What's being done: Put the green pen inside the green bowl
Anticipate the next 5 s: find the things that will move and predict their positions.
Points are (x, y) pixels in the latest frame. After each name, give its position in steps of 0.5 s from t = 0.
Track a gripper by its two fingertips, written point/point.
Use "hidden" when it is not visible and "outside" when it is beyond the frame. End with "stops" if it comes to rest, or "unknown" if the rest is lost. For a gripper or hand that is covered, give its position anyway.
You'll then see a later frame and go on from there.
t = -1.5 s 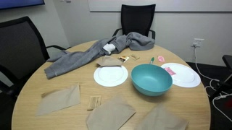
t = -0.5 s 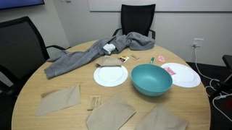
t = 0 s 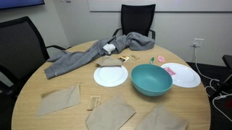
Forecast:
gripper: outside (204, 7)/(174, 8) (187, 24)/(161, 23) (180, 35)/(158, 34) (180, 44)/(160, 42) (175, 50)/(157, 47) (169, 52)/(152, 48) (166, 51)/(150, 48) (162, 55)/(147, 52) (159, 58)/(144, 55) (157, 59)/(143, 57)

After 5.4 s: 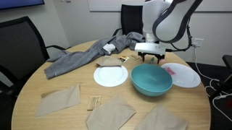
green-capped grey pen: (151, 62) (148, 62) (147, 59) (153, 43) (164, 31) (178, 33) (188, 45) (188, 62) (171, 68) (159, 75) (150, 83)
gripper: (158, 62)/(144, 60) (150, 61)/(145, 60) (148, 58)/(146, 58) (154, 42)/(151, 42) (160, 28)/(157, 28) (173, 30)/(169, 30) (180, 44)/(176, 44) (181, 59)/(177, 59) (168, 64)/(165, 64) (159, 71)/(156, 71) (160, 75)/(148, 75)

